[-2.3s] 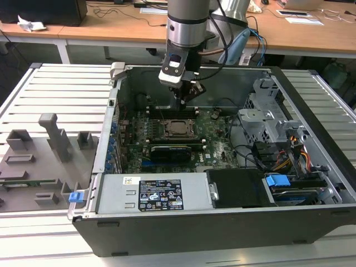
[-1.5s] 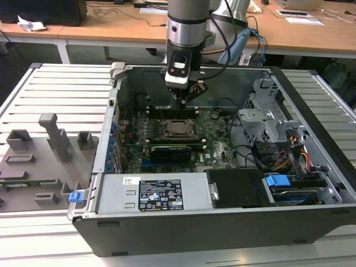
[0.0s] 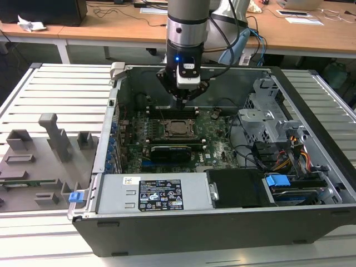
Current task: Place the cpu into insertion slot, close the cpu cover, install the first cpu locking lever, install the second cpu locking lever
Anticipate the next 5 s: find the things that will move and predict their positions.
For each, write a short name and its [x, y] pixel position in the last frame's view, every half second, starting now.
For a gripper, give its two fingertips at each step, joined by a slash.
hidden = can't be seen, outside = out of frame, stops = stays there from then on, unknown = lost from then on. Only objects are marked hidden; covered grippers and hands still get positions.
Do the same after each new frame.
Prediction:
gripper: [181, 109]/[180, 109] [180, 109]/[180, 109] [180, 109]/[180, 109] [180, 109]/[180, 109] [180, 109]/[180, 109] [180, 109]/[180, 109] [180, 109]/[179, 109] [180, 109]/[179, 109] [179, 109]/[179, 109] [175, 109]/[175, 109] [173, 110]/[172, 110]

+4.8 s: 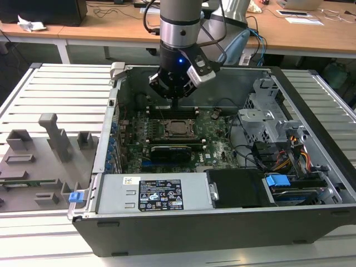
gripper: [175, 109]/[174, 109] [169, 110]/[168, 110] [160, 110]/[160, 110] [154, 111]/[154, 111] [153, 110]/[153, 110] [153, 108]/[153, 108] [157, 108]/[157, 108] [158, 108]/[158, 108] stops

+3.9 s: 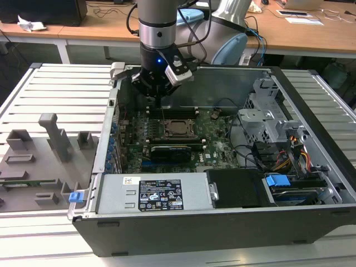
metal cpu locking lever: [162, 111] [163, 111] [164, 110] [164, 110] [165, 110] [173, 113] [176, 115] stops
gripper: [158, 108]/[158, 108] [159, 108]/[159, 108] [160, 108]/[160, 108] [161, 108]/[161, 108] [162, 108]/[162, 108] [166, 108]/[165, 108] [170, 108]/[170, 108] stops

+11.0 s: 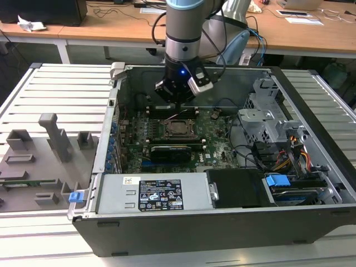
gripper: [177, 113]/[177, 113] [179, 113]/[178, 113] [180, 113]/[179, 113] [181, 114]/[181, 114] [183, 114]/[182, 114] [184, 116]/[183, 116] [184, 117]/[184, 117] stops

